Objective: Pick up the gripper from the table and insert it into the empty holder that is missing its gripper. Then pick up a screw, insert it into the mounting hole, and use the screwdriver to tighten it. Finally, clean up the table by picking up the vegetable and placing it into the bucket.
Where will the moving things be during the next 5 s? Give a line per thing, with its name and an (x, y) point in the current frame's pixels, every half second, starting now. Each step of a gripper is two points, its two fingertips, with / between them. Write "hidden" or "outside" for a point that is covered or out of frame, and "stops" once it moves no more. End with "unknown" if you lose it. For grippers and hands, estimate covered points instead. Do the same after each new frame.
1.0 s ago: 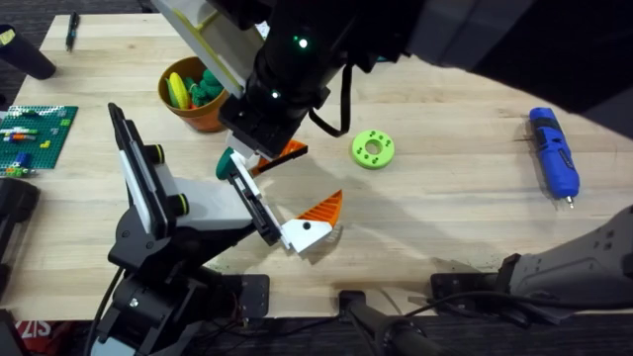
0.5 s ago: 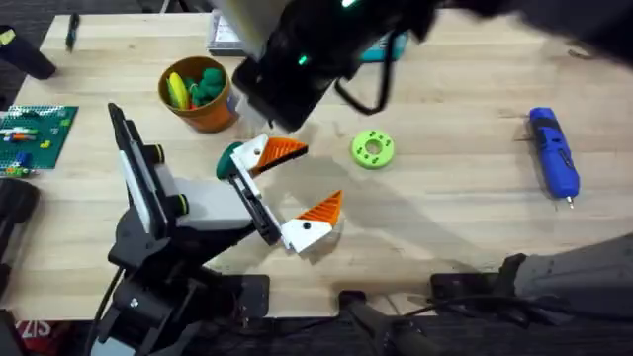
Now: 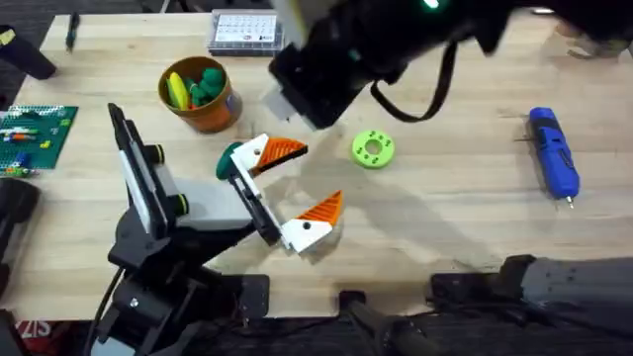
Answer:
robot's right gripper: (277, 99)/(277, 99) (256, 122)/(256, 122) (242, 134)/(242, 134) (240, 135)/(240, 135) (245, 137)/(245, 137) (247, 138)/(247, 138) (249, 144)/(249, 144) (246, 144)/(246, 144) (248, 148)/(248, 148) stops

